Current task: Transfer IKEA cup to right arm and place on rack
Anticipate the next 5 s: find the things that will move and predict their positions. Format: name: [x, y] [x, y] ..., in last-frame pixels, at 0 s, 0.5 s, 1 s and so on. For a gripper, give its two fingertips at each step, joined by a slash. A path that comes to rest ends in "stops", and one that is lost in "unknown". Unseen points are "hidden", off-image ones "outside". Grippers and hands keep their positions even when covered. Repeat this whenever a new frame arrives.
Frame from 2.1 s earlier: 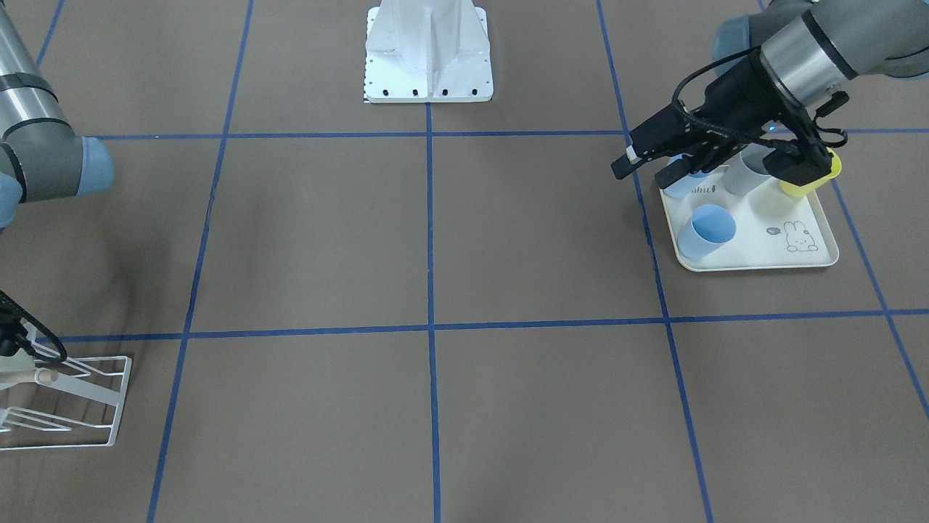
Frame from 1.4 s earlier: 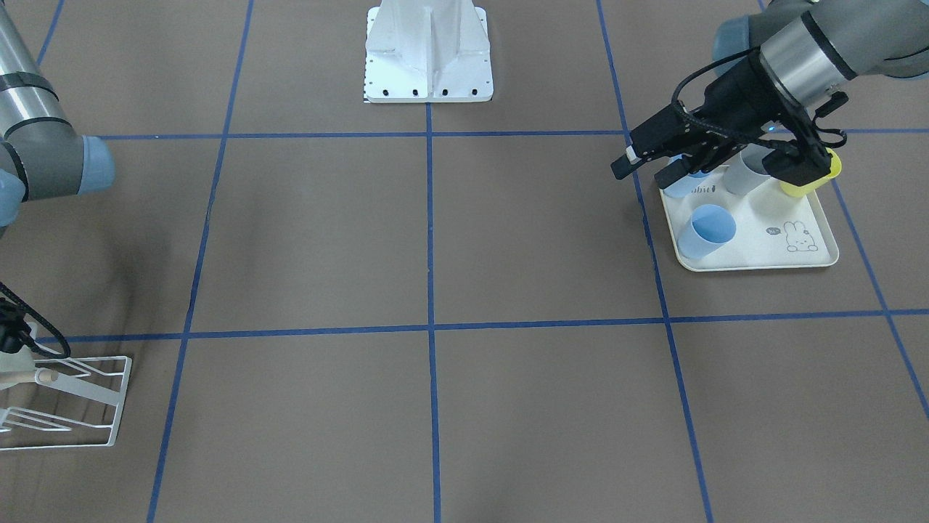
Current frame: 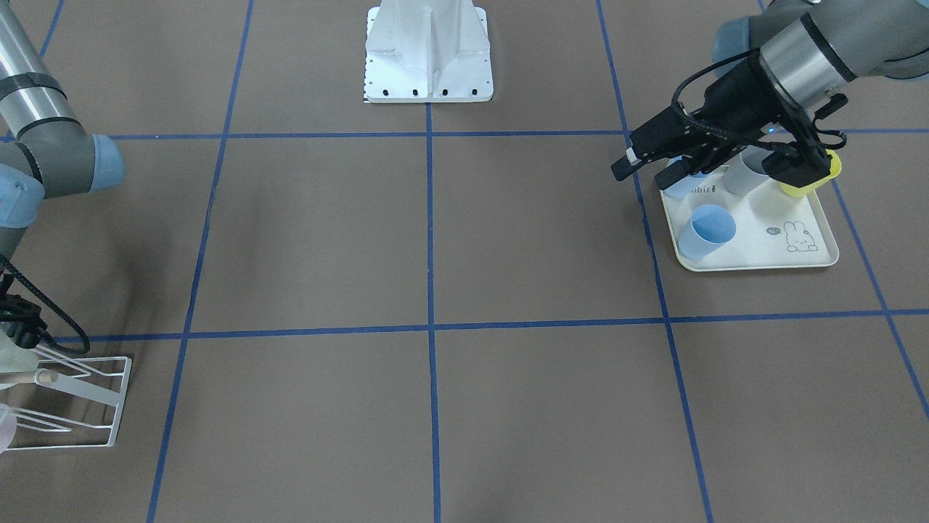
robot's left gripper: [655, 185]/[615, 175] [657, 185]/[617, 174] [703, 198]/[663, 183] [801, 218]/[755, 201] [861, 198]/[812, 186] [900, 156]/[848, 151] [902, 147]/[852, 144] [887, 155]/[838, 151] [873, 168]/[826, 163] [849, 170]/[819, 165] [828, 169]/[826, 169]
robot's right gripper: outside outside outside [15, 352]/outside [115, 302]/[31, 338] [176, 244]/[108, 284] [186, 233]/[121, 272] stops

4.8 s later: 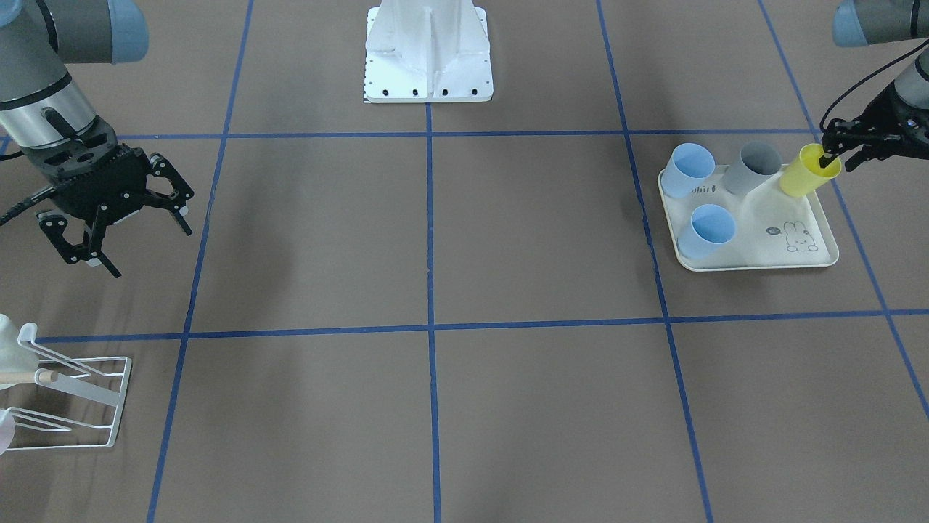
yellow cup: [810, 170] [816, 171] [821, 171] [795, 172] [770, 173] [717, 157] [639, 128] [577, 103] [534, 86] [521, 89] [509, 92]
robot's left gripper: [837, 170]/[824, 168] [821, 167]/[820, 167] [858, 176]/[857, 176] [871, 196]/[870, 196] [811, 183]/[811, 183] [747, 146]/[746, 146] [647, 114]/[646, 114] [584, 87]/[583, 87] [553, 86]/[552, 86] [539, 93]/[538, 92] [534, 92]/[533, 92]
robot's right gripper: [186, 234]/[121, 272] [188, 233]/[124, 272] [192, 233]/[127, 272] [219, 228]/[158, 269] [301, 202]/[252, 248] [378, 177]/[342, 224] [439, 152]/[413, 197] [477, 135]/[452, 175] [494, 118]/[469, 157] [498, 110]/[474, 149] [498, 109]/[474, 147]

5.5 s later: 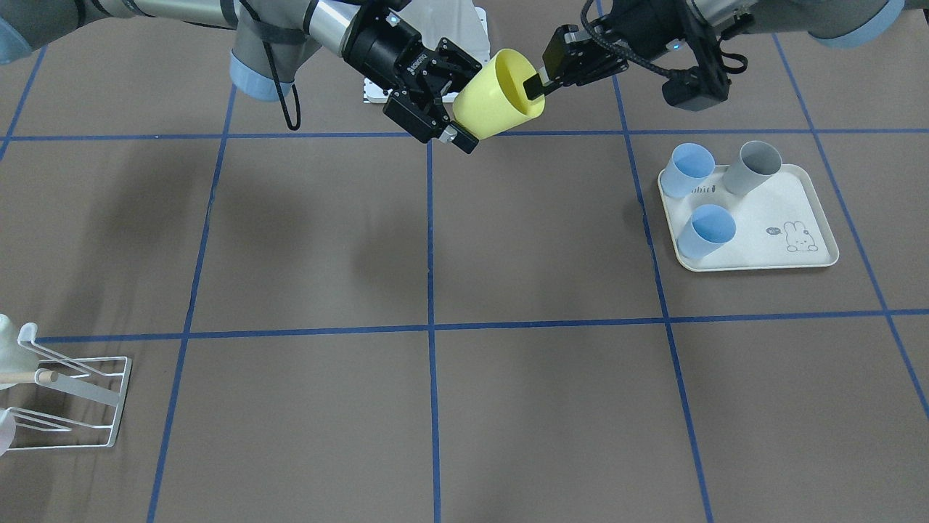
yellow cup: [498, 94] [497, 95] [494, 98] [482, 115] [470, 134] [374, 197] [244, 250] [93, 273] [41, 289] [27, 302] [22, 311]
robot's left gripper: [528, 93]/[527, 93] [527, 95]/[526, 94] [528, 95]/[522, 93] [546, 92]/[508, 82] [583, 113]/[541, 102] [650, 158]/[612, 148] [682, 183]/[643, 175] [708, 204]/[668, 198] stops
robot's right gripper: [498, 109]/[476, 145] [500, 110]/[479, 141] [494, 122]/[475, 148] [491, 127]/[472, 151] [463, 157]/[441, 180] [369, 213]/[340, 232] [218, 255]/[194, 275] [42, 272]/[27, 295] outside outside outside

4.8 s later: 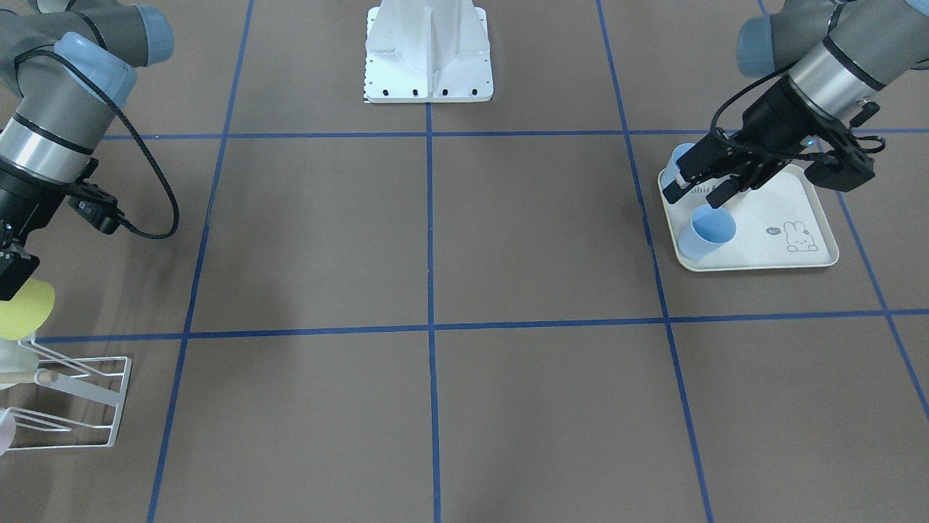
yellow cup: [20, 309] [24, 313] [27, 316] [32, 324] [38, 333] [44, 343] stops
robot's left gripper: [707, 205]/[667, 199] [707, 205]/[667, 200] [706, 207]/[666, 202] [701, 208]/[660, 203] [700, 208]/[659, 203] [700, 208]/[660, 203] [703, 209]/[663, 204] [757, 215]/[713, 206] [837, 208]/[788, 199] [844, 188]/[794, 182] [819, 173]/[771, 166]
robot's right gripper: outside outside outside outside outside outside outside/[17, 339] [78, 288]/[73, 316] [172, 259]/[133, 287] [267, 225]/[208, 254] [304, 202]/[247, 235]

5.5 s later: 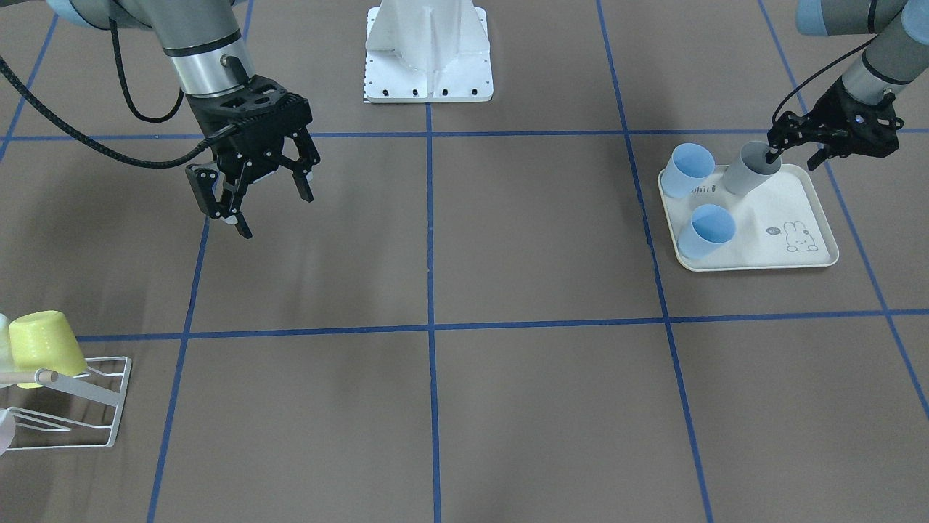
grey cup: [750, 167] [746, 167] [743, 168] [777, 180] [769, 188] [737, 193] [652, 170] [564, 147] [512, 132] stops
robot's left gripper: [805, 168]/[768, 162] [776, 165]/[774, 165] [770, 163]/[769, 163] [806, 170]/[806, 170] [820, 183]/[820, 183] [764, 177]/[764, 177] [628, 151]/[628, 151] [569, 131]/[568, 131] [549, 123]/[549, 123] [544, 121]/[543, 121] [542, 121]/[541, 121]
robot's right gripper: [306, 201]/[250, 234] [307, 201]/[252, 234] [309, 201]/[254, 234] [315, 198]/[262, 232] [354, 202]/[303, 239] [412, 219]/[365, 257] [452, 195]/[413, 232] [493, 160]/[461, 197] [507, 149]/[475, 184] [512, 136]/[483, 170] [515, 136]/[491, 166]

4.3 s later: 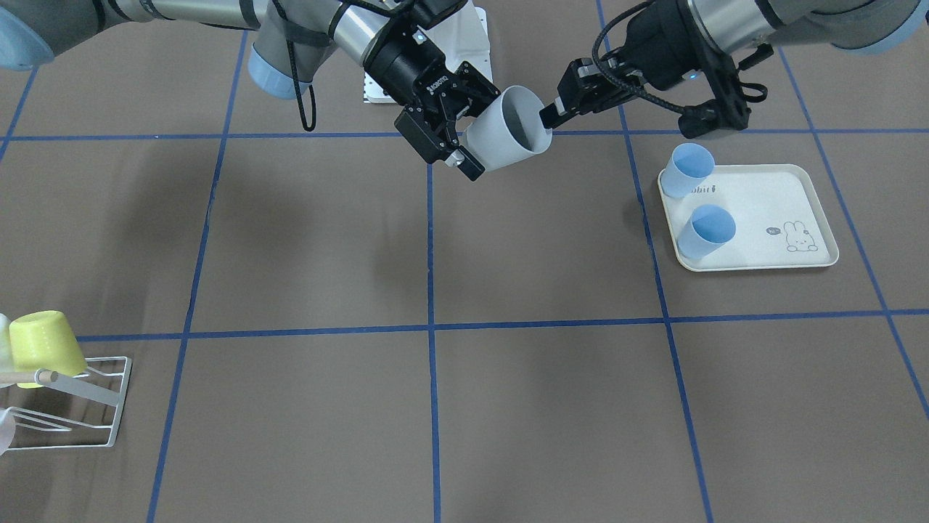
grey cup: [507, 129] [507, 128] [507, 128] [481, 163] [414, 213] [274, 287] [151, 352] hidden hidden hidden hidden
robot's left gripper: [545, 122]/[544, 122] [542, 121]/[542, 121] [541, 120]/[540, 120] [574, 117]/[536, 110] [671, 181]/[630, 173] [728, 216]/[686, 210] stops
robot's right gripper: [511, 139]/[481, 173] [514, 134]/[487, 167] [516, 139]/[495, 165] [506, 149]/[484, 174] [439, 225]/[410, 250] [305, 291]/[275, 324] [124, 350]/[103, 387] outside outside outside outside

